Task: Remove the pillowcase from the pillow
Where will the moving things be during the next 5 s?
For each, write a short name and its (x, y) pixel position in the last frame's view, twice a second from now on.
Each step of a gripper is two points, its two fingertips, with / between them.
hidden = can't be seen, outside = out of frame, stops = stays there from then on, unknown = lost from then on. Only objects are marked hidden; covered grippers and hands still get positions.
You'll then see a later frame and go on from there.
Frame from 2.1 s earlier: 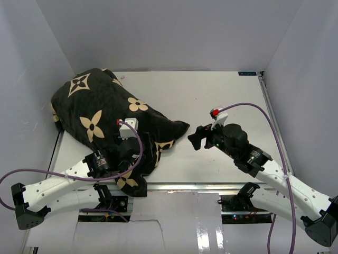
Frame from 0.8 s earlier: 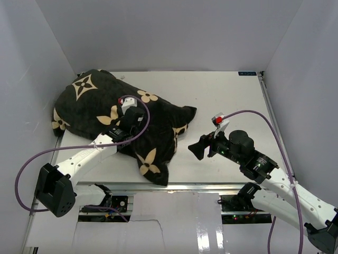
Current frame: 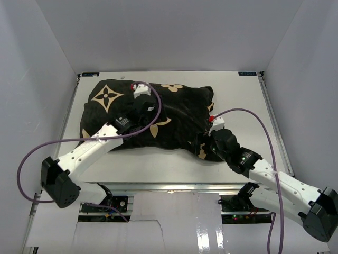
black flower-patterned pillowcase: (149, 116) (149, 116) (149, 114) (165, 117) (174, 121) (177, 119) (180, 113) (184, 108) (188, 111) (195, 116) (195, 116)
robot's left gripper: (146, 116)/(165, 113) (109, 137)/(125, 128) (123, 128)/(123, 128) (143, 109)/(143, 109) (150, 94)/(162, 93) (126, 89)/(147, 86) (121, 120)/(140, 116) (130, 122)/(146, 119) (164, 132)/(166, 132) (149, 129)/(168, 129) (147, 138)/(153, 138)
robot's right gripper: (191, 143)/(206, 139) (194, 147)/(207, 145) (202, 144)/(204, 144) (221, 128)/(221, 128) (231, 101)/(231, 101) (235, 99)/(235, 99) (222, 94)/(240, 96) (204, 124)/(219, 122) (205, 125)/(219, 122) (188, 129)/(202, 124) (173, 133)/(183, 128)

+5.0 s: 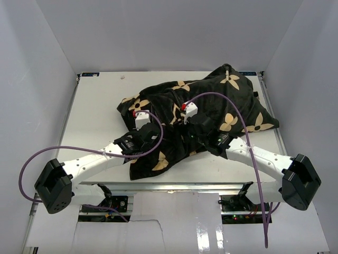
black flower-patterned pillowcase: (195, 116) (195, 116) (195, 116) (195, 116) (195, 116) (196, 116) (200, 110) stops
robot's left gripper: (146, 139)/(154, 138) (138, 137)/(139, 137) (137, 132)/(154, 129) (150, 133)/(166, 133) (158, 131)/(158, 131) (154, 129)/(154, 129) (144, 138)/(144, 138) (148, 146)/(148, 146) stops
robot's right gripper: (172, 134)/(183, 128) (188, 121)/(188, 121) (186, 124)/(186, 124) (184, 128)/(184, 128) (174, 136)/(183, 132) (181, 127)/(181, 127) (204, 120)/(204, 120) (186, 129)/(193, 126) (159, 140)/(168, 134) (186, 127)/(189, 127) (195, 129)/(200, 127)

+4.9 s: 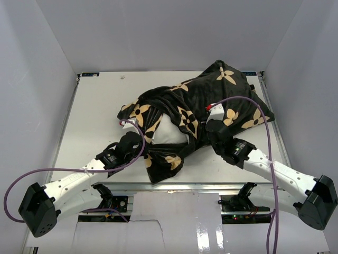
black flower-patterned pillowcase: (198, 111) (198, 111) (198, 111) (195, 108) (194, 106) (194, 106) (194, 106) (197, 109) (199, 110) (203, 107) (204, 107)
robot's left gripper: (149, 145)/(149, 145) (149, 145)/(149, 145) (149, 146)/(149, 146) (150, 144)/(150, 144) (150, 148)/(150, 148) (152, 152)/(152, 152) (152, 152)/(152, 152) (141, 141)/(156, 138) (150, 136)/(159, 134) (145, 129)/(145, 129) (140, 136)/(140, 136)
robot's right gripper: (200, 128)/(206, 127) (163, 136)/(172, 130) (165, 133)/(168, 131) (169, 106)/(169, 106) (169, 106)/(169, 106) (160, 136)/(169, 125) (160, 142)/(167, 135) (169, 142)/(169, 142) (173, 146)/(173, 146) (198, 134)/(199, 134) (204, 129)/(204, 129)

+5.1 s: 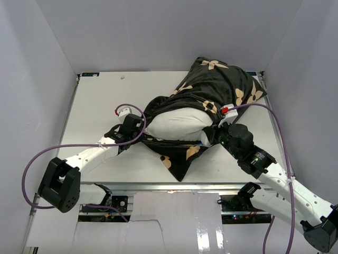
black flower-patterned pillowcase: (204, 107) (203, 108) (201, 108) (198, 108) (198, 108) (197, 109) (195, 112) (194, 116) (193, 116) (194, 116) (201, 110)
white pillow: (202, 107) (200, 107) (194, 108) (190, 112) (190, 112) (189, 112) (183, 114) (176, 118) (175, 119) (176, 119) (179, 112)
robot's left gripper: (140, 136)/(140, 136) (134, 133)/(145, 129) (139, 127)/(152, 123) (146, 139)/(158, 134) (149, 136)/(160, 131) (153, 132)/(153, 132) (146, 130)/(146, 130) (132, 131)/(132, 131) (133, 134)/(133, 134) (137, 132)/(137, 132) (135, 114)/(135, 114)
robot's right gripper: (205, 127)/(205, 127) (199, 124)/(199, 124) (173, 132)/(173, 132) (160, 138)/(172, 131) (169, 104)/(182, 97) (147, 102)/(156, 94) (159, 96)/(159, 96) (179, 87)/(179, 87) (178, 101)/(192, 96) (176, 145)/(184, 140) (209, 129)/(209, 129)

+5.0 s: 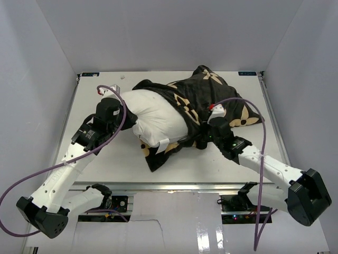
black flower-patterned pillowcase: (201, 110) (202, 109) (203, 109) (203, 109) (206, 119) (212, 126) (216, 124) (218, 122) (216, 119) stops
white pillow: (180, 111) (177, 120) (175, 125) (175, 125) (167, 128) (166, 131) (173, 126) (178, 117) (176, 116) (171, 126) (169, 131)
robot's left gripper: (136, 116)/(136, 116) (139, 126)/(139, 126) (141, 141)/(141, 141) (142, 141)/(142, 141) (130, 135)/(130, 135) (125, 136)/(125, 136) (131, 129)/(131, 129) (137, 112)/(137, 112) (121, 105)/(121, 105) (117, 107)/(132, 104) (155, 127)/(173, 132)
robot's right gripper: (201, 130)/(201, 130) (216, 128)/(221, 128) (176, 105)/(190, 95) (155, 108)/(167, 98) (187, 90)/(187, 90) (195, 91)/(205, 91) (201, 118)/(217, 114) (205, 137)/(206, 137) (228, 131)/(228, 131) (216, 137)/(216, 137) (209, 138)/(209, 138)

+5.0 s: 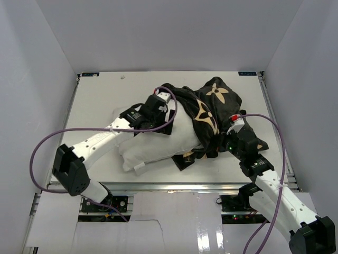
black flower-patterned pillowcase: (214, 120) (214, 120) (213, 121) (209, 125) (207, 127) (200, 132) (200, 128) (198, 122) (195, 122) (196, 125) (196, 125)
white pillow: (169, 131) (167, 133) (166, 133) (155, 129) (150, 129) (152, 127) (152, 118) (146, 113) (144, 124) (149, 133) (152, 133)
robot's left gripper: (154, 126)/(172, 130) (166, 130)/(166, 130) (162, 127)/(162, 127) (149, 122)/(149, 122) (142, 117)/(142, 117) (140, 116)/(140, 116) (147, 108)/(147, 108) (132, 86)/(132, 86) (134, 102)/(134, 102) (138, 126)/(138, 126) (139, 127)/(139, 127)
robot's right gripper: (209, 138)/(209, 138) (205, 131)/(216, 128) (188, 109)/(199, 105) (206, 96)/(206, 96) (206, 98)/(214, 98) (211, 106)/(222, 104) (201, 139)/(207, 138) (230, 125)/(230, 125) (240, 125)/(244, 126) (195, 100)/(208, 94) (173, 94)/(180, 91)

